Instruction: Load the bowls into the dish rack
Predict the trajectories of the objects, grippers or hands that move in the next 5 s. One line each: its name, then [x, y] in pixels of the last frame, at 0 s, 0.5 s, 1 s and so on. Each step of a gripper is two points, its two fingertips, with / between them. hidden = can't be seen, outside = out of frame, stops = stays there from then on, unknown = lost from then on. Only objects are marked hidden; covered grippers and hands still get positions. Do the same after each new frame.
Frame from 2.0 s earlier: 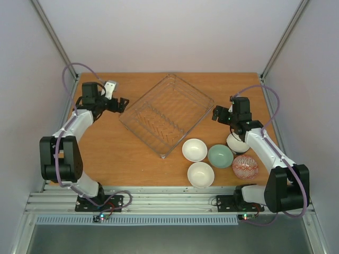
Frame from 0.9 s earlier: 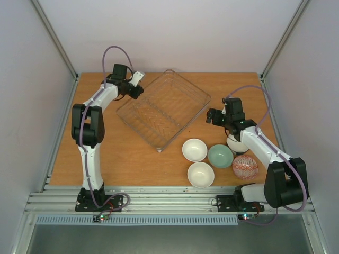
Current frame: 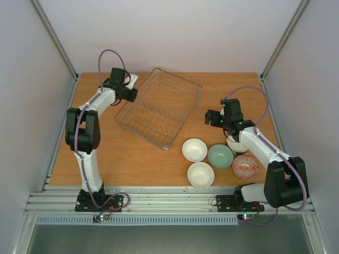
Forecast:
wire dish rack: [159, 108] [158, 102] [159, 97] [162, 100] [163, 100] stops
orange bowl with white interior: [194, 150] [194, 150] [194, 150] [194, 150] [194, 150] [194, 150] [194, 150] [194, 150] [192, 148] [184, 141] [177, 134]
robot's left gripper: [134, 93]/[134, 93] [130, 95]/[130, 95] [131, 97]/[131, 97] [130, 103]/[135, 102] [128, 106]/[141, 104] [122, 91]/[139, 93] [125, 109]/[138, 114] [126, 111]/[139, 116] [127, 111]/[139, 117] [127, 112]/[140, 117] [147, 118]/[158, 127]
robot's right gripper: [203, 113]/[221, 109] [202, 114]/[220, 111] [202, 114]/[219, 111] [201, 115]/[218, 112] [204, 110]/[224, 106] [208, 114]/[230, 110] [196, 136]/[206, 131] [194, 139]/[202, 134] [196, 140]/[200, 138] [197, 137]/[197, 136] [183, 124]/[183, 123]

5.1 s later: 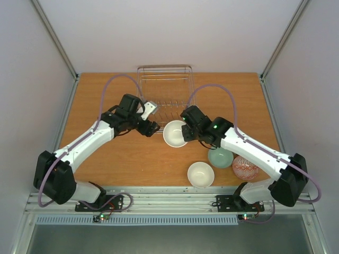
orange bowl with white interior: [176, 133] [175, 134] [173, 134] [170, 133] [167, 131] [164, 134] [164, 137] [163, 140] stops
robot's left gripper: [148, 118]/[160, 127] [153, 119]/[163, 129] [162, 129]/[170, 138] [165, 129]/[165, 130] [161, 121]/[162, 122] [161, 129]/[161, 129] [162, 132]/[162, 132] [161, 135]/[161, 135] [161, 135]/[161, 135] [160, 134]/[160, 134] [159, 131]/[162, 138]
robot's right gripper: [182, 125]/[183, 125] [181, 126]/[182, 126] [179, 126]/[180, 125] [176, 129]/[177, 129] [173, 122]/[181, 117] [170, 130]/[188, 117] [172, 134]/[189, 120] [165, 141]/[178, 127] [160, 144]/[171, 132] [161, 141]/[167, 135] [160, 143]/[166, 136]

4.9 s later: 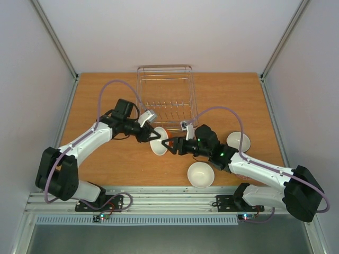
orange bowl with white interior: [160, 141] [165, 131] [159, 121] [153, 112] [147, 108] [145, 105] [143, 101] [145, 99] [144, 100] [142, 102] [142, 106]
robot's left gripper: [159, 133]/[161, 136] [146, 117]/[157, 128] [120, 101]/[139, 109] [118, 101]/[137, 109] [100, 95]/[122, 99] [93, 93]/[115, 96] [87, 94]/[110, 96] [88, 93]/[110, 95] [87, 93]/[110, 96] [91, 93]/[113, 96] [92, 92]/[114, 96]
robot's right gripper: [160, 142]/[167, 135] [159, 132]/[168, 125] [144, 118]/[155, 110] [140, 108]/[150, 99] [136, 109]/[145, 100] [134, 106]/[142, 97] [133, 104]/[141, 96] [135, 102]/[142, 95] [133, 104]/[143, 95] [131, 109]/[144, 97] [122, 109]/[135, 93]

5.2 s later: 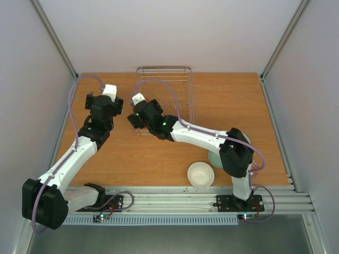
beige bowl with white interior: [201, 175] [201, 175] [201, 175] [201, 175] [200, 175] [192, 168] [175, 141] [167, 129] [165, 128] [163, 125] [161, 123]
robot's left gripper: [93, 92]/[116, 96] [123, 104]/[140, 112] [164, 125]/[173, 138] [186, 149]/[191, 164] [191, 162]/[194, 176] [194, 165]/[194, 165] [166, 121]/[166, 122] [162, 122]/[162, 122] [161, 122]/[161, 122] [157, 118]/[157, 119] [155, 117]/[155, 117]
robot's right gripper: [128, 113]/[142, 97] [181, 131]/[195, 123] [205, 146]/[224, 142] [228, 148]/[248, 150] [230, 149]/[251, 152] [226, 148]/[247, 150] [199, 142]/[218, 138] [183, 127]/[200, 122] [174, 126]/[186, 120] [167, 129]/[174, 124] [166, 130]/[170, 124]

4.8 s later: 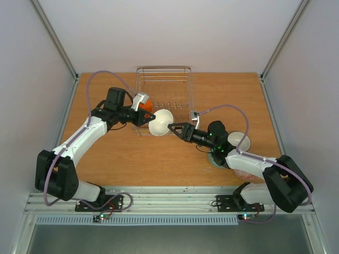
orange bowl with white interior: [141, 107] [141, 107] [141, 107] [141, 107] [141, 107] [141, 107] [141, 107] [141, 105] [141, 102] stops
beige bowl with white interior: [161, 122] [162, 124] [162, 124] [166, 113] [168, 108] [163, 105] [161, 105] [158, 102] [158, 101] [157, 101] [155, 103]
robot's left gripper: [155, 116]/[155, 116] [155, 117]/[156, 117] [148, 112]/[155, 116] [124, 101]/[141, 108] [123, 101]/[139, 108] [122, 102]/[139, 109] stops
robot's right gripper: [167, 129]/[172, 123] [165, 130]/[168, 125] [163, 128]/[169, 123] [156, 115]/[168, 107] [157, 111]/[168, 100] [152, 109]/[162, 98] [151, 109]/[161, 98] [149, 106]/[158, 95] [149, 105]/[158, 94] [148, 105]/[158, 93] [146, 107]/[158, 94]

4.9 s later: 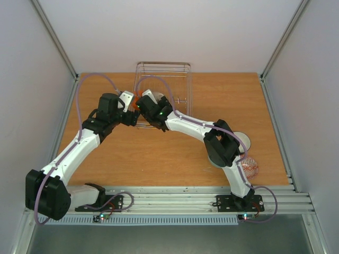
beige bowl with white interior: [155, 103] [156, 103] [155, 107] [155, 110] [155, 113] [155, 113] [155, 113] [155, 113] [155, 113] [155, 113] [156, 118]
robot's left gripper: [124, 104]/[140, 111] [124, 104]/[140, 111] [124, 104]/[140, 112] [125, 104]/[141, 112] [126, 105]/[142, 113] [130, 108]/[145, 116] stops
robot's right gripper: [146, 107]/[158, 94] [146, 107]/[158, 94] [144, 104]/[158, 90] [144, 103]/[158, 89] [154, 117]/[169, 105] [159, 120]/[175, 110] [163, 119]/[176, 111] [170, 116]/[173, 114] [163, 112]/[165, 111] [162, 114]/[163, 113] [164, 120]/[166, 119]

